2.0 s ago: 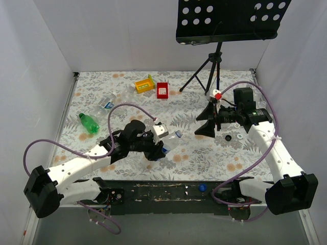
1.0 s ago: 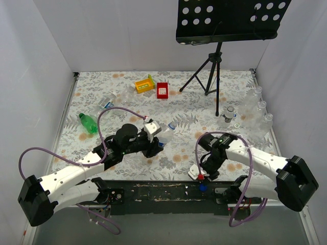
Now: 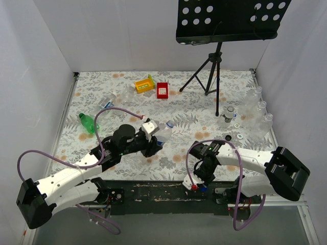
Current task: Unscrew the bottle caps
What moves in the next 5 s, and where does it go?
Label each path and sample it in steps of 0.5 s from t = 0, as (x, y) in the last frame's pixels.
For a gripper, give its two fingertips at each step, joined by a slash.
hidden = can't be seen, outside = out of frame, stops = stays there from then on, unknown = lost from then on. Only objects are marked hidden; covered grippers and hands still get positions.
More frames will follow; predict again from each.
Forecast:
clear bottle with blue label: (162, 135) (156, 132) (151, 127) (150, 127) (149, 127) (150, 128) (151, 129) (152, 131) (155, 132) (158, 133) (162, 134)
blue bottle cap: (203, 188) (190, 150) (183, 128) (182, 114) (183, 107) stops
robot's left gripper: (159, 142)/(162, 147) (155, 138)/(159, 142) (149, 132)/(154, 136) (149, 133)/(154, 137) (149, 133)/(153, 137) (151, 134)/(155, 138) (152, 135)/(156, 139) (154, 136)/(158, 140) (157, 137)/(161, 142) (160, 138)/(164, 142) (163, 139)/(166, 143)
robot's right gripper: (200, 188)/(200, 188) (187, 150)/(187, 150) (183, 126)/(183, 126) (183, 117)/(183, 117) (184, 106)/(185, 105) (183, 107)/(187, 103) (184, 120)/(187, 115) (186, 127)/(187, 120) (184, 136)/(182, 124) (182, 129)/(180, 117) (181, 122)/(180, 110)

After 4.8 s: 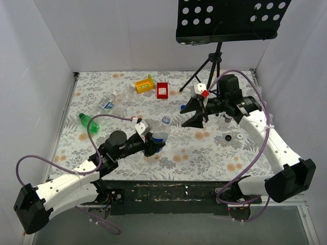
clear bottle with blue label: (160, 134) (164, 134) (167, 133) (168, 133) (172, 128) (177, 121) (189, 102) (193, 97) stops
robot's left gripper: (162, 139)/(165, 143) (165, 140)/(168, 144) (168, 138)/(171, 143) (170, 137)/(173, 141) (167, 132)/(175, 143) (155, 127)/(168, 140) (132, 119)/(150, 130) (128, 125)/(145, 134) stops
robot's right gripper: (181, 125)/(180, 113) (180, 115)/(179, 105) (177, 117)/(176, 109) (173, 123)/(171, 115) (172, 120)/(172, 117) (180, 108)/(181, 104) (188, 92)/(190, 88) (190, 88)/(193, 84) (191, 88)/(194, 85) (192, 89)/(196, 86) (190, 91)/(199, 84)

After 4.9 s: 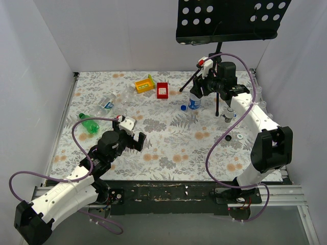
clear unlabeled bottle with white cap: (126, 98) (126, 98) (126, 98) (126, 98) (126, 98) (126, 98) (126, 98) (126, 98) (126, 98) (123, 106) (128, 115)
robot's left gripper: (129, 126)/(146, 135) (129, 126)/(146, 135) (129, 126)/(146, 135) (128, 126)/(146, 134) (125, 115)/(142, 117) (115, 112)/(132, 110) (116, 98)/(132, 98) (119, 98)/(132, 100) (122, 101)/(131, 102) (120, 110)/(130, 111) (123, 115)/(133, 116)
robot's right gripper: (191, 91)/(198, 84) (193, 89)/(204, 80) (199, 83)/(212, 72) (209, 89)/(223, 77) (210, 107)/(223, 94) (203, 132)/(210, 118) (200, 145)/(203, 132) (199, 147)/(202, 133) stops

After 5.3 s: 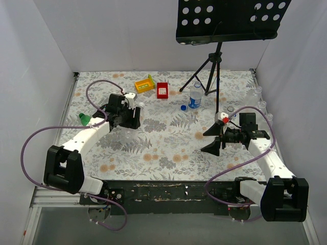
clear unlabeled bottle with white cap: (133, 122) (141, 130) (151, 135) (158, 139) (163, 141) (165, 143) (168, 147) (171, 150) stops
robot's left gripper: (129, 123)/(139, 125) (139, 130)/(148, 134) (148, 137)/(156, 143) (157, 141)/(164, 149) (162, 143)/(168, 150) (162, 141)/(168, 149) (156, 137)/(167, 150) (159, 139)/(167, 156) (165, 143)/(170, 161) (164, 148)/(168, 166) (165, 146)/(170, 163)
robot's right gripper: (201, 149)/(203, 134) (201, 146)/(202, 132) (195, 140)/(196, 126) (182, 128)/(186, 121) (176, 128)/(180, 126) (177, 128)/(178, 127) (182, 135)/(182, 132) (184, 137)/(184, 133) stops

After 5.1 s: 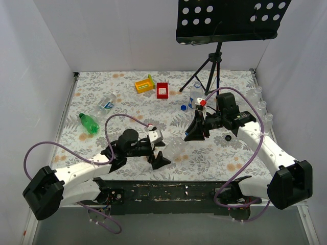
robot's left gripper: (165, 145)/(171, 162) (171, 149)/(175, 158) (168, 154)/(170, 161) (165, 150)/(167, 158) (163, 147)/(166, 155) (166, 147)/(169, 155) (167, 147)/(170, 156) (167, 147)/(171, 155) (168, 146)/(172, 154) (170, 149)/(172, 158) (167, 155)/(167, 162)
robot's right gripper: (184, 138)/(184, 134) (184, 138)/(183, 134) (184, 144)/(182, 139) (183, 144)/(180, 131) (187, 131)/(191, 122) (189, 132)/(193, 127) (189, 135)/(194, 132) (187, 137)/(191, 134) (185, 137)/(187, 136) (187, 142)/(186, 138) (185, 147)/(183, 142)

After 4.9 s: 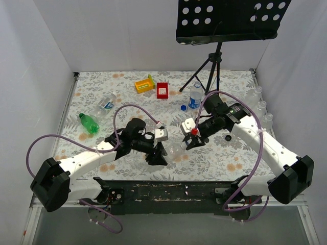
clear unlabeled bottle with white cap: (170, 153) (168, 146) (164, 142) (169, 141) (172, 141) (174, 140) (174, 141) (173, 145) (170, 150) (168, 152) (166, 150)
robot's left gripper: (167, 156)/(168, 164) (164, 149)/(166, 157) (160, 143)/(163, 151) (165, 143)/(169, 152) (167, 142)/(171, 150) (168, 141)/(173, 149) (168, 142)/(173, 150) (169, 145)/(173, 153) (164, 153)/(165, 161) (165, 154)/(165, 161) (162, 151)/(163, 159)
robot's right gripper: (185, 148)/(183, 143) (185, 146)/(181, 130) (193, 133)/(196, 116) (191, 139)/(194, 129) (190, 137)/(192, 129) (189, 136)/(191, 130) (187, 134)/(188, 131) (188, 136)/(188, 134) (186, 146)/(184, 141) (187, 146)/(185, 141) (187, 142)/(186, 128)

